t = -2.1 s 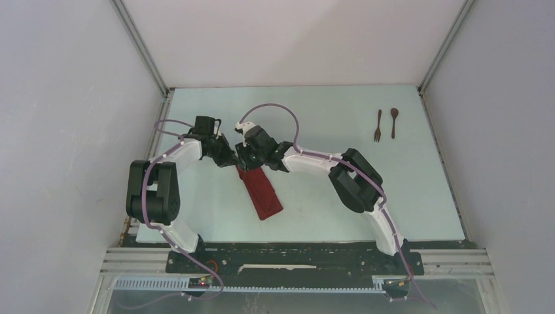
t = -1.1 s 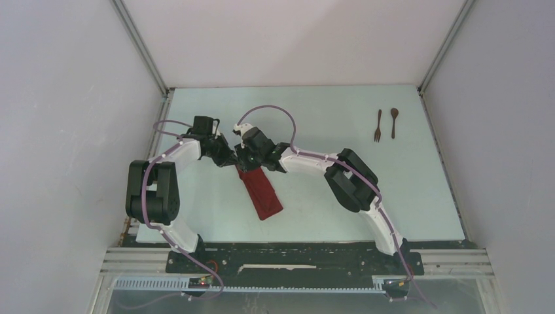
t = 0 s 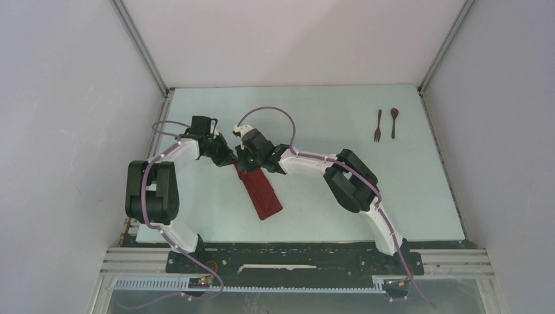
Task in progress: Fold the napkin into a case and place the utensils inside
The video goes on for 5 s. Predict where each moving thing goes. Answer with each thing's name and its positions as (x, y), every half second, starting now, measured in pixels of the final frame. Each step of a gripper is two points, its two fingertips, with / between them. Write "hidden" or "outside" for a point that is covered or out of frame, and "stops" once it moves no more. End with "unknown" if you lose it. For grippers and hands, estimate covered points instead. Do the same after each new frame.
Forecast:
robot's left gripper: (239, 161)/(239, 161) (226, 167)/(234, 161) (236, 173)/(239, 172) (238, 168)/(242, 167) (239, 169)/(243, 168) (240, 169)/(240, 169) (239, 164)/(239, 164) (239, 167)/(239, 167) (237, 166)/(237, 166) (231, 171)/(237, 168) (235, 165)/(241, 163)
robot's right gripper: (240, 168)/(243, 166) (245, 170)/(245, 170) (247, 166)/(247, 166) (247, 166)/(247, 166) (247, 165)/(247, 165) (247, 165)/(247, 165) (247, 169)/(247, 169) (246, 174)/(246, 174) (245, 174)/(245, 174) (249, 174)/(249, 174) (251, 175)/(251, 175)

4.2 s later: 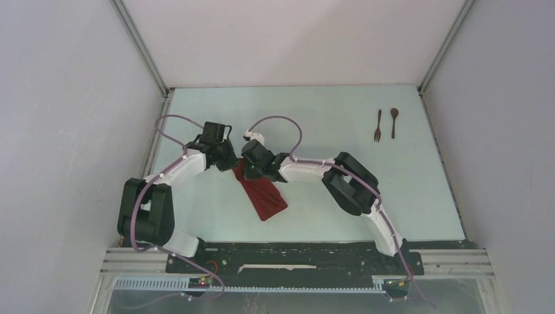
robot's left gripper: (239, 165)/(239, 165) (229, 163)/(236, 161) (242, 168)/(245, 168) (242, 169)/(243, 169) (237, 165)/(246, 162) (243, 171)/(251, 166) (242, 173)/(249, 168) (245, 171)/(245, 171) (242, 172)/(242, 172) stops

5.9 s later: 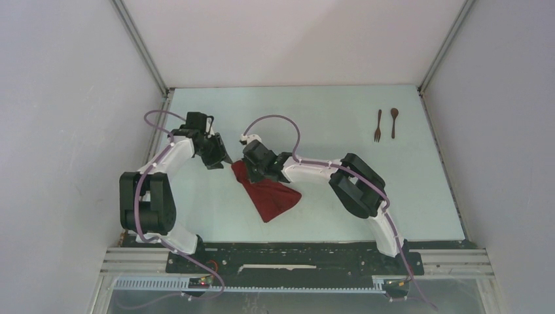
robot's left gripper: (224, 166)/(231, 162) (235, 170)/(238, 169) (236, 173)/(240, 172) (236, 170)/(241, 169) (238, 169)/(238, 169) (238, 168)/(238, 168) (237, 170)/(237, 170) (237, 170)/(237, 170) (230, 166)/(232, 165) stops

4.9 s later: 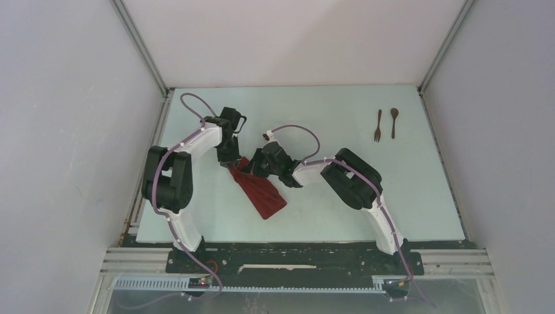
dark red napkin: (258, 187) (258, 187) (258, 187) (258, 187) (256, 186) (253, 186) (249, 186) (250, 186) (248, 186) stops
robot's left gripper: (230, 168)/(235, 167) (231, 168)/(236, 167) (230, 168)/(236, 167) (231, 167)/(236, 166) (233, 165)/(233, 165) (229, 166)/(229, 166) (227, 168)/(227, 168) (226, 171)/(226, 171) (227, 171)/(227, 171) (221, 171)/(221, 171) (221, 174)/(221, 174)
robot's right gripper: (244, 169)/(244, 169) (244, 169)/(244, 169) (244, 169)/(244, 169) (244, 169)/(244, 169) (242, 170)/(242, 170) (235, 167)/(235, 167) (227, 174)/(227, 174) (227, 175)/(232, 176) (226, 175)/(226, 175) (225, 174)/(230, 176) (224, 170)/(226, 172)

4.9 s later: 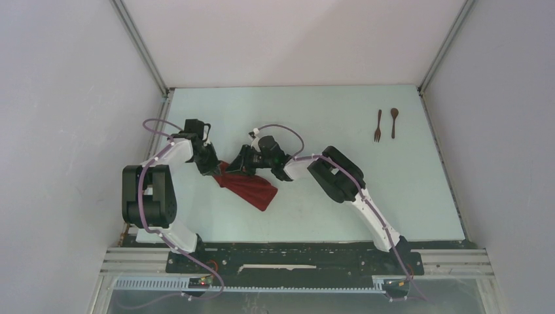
robot's left gripper: (221, 174)/(221, 174) (221, 173)/(221, 173) (218, 172)/(218, 172) (210, 168)/(215, 165) (202, 180)/(204, 177) (207, 181)/(208, 180) (210, 180)/(211, 178) (207, 181)/(209, 178) (205, 168)/(209, 165) (209, 174)/(211, 172) (211, 172)/(211, 172)
robot's right gripper: (225, 171)/(227, 172) (222, 175)/(222, 175) (216, 177)/(218, 178) (223, 180)/(224, 181) (222, 172)/(225, 173) (218, 170)/(219, 170) (216, 174)/(217, 174) stops

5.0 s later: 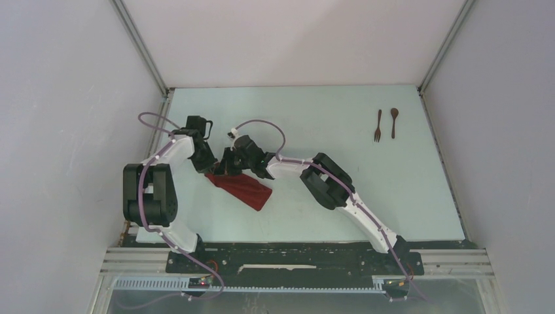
dark red napkin: (239, 186) (239, 186) (239, 186) (239, 186) (245, 193) stops
robot's left gripper: (212, 172)/(212, 172) (218, 169)/(218, 169) (206, 171)/(212, 168) (199, 190)/(201, 187) (219, 177)/(221, 175) (214, 172)/(220, 168) (221, 176)/(225, 174) (224, 173)/(227, 172) (222, 174)/(226, 173) (224, 172)/(224, 172) (227, 174)/(227, 174)
robot's right gripper: (215, 175)/(215, 175) (215, 176)/(215, 176) (215, 178)/(215, 178) (216, 179)/(216, 179) (227, 178)/(227, 178) (229, 174)/(233, 175) (231, 177)/(235, 176) (232, 177)/(232, 177) (232, 177)/(232, 177) (230, 174)/(230, 174) (227, 172)/(227, 172)

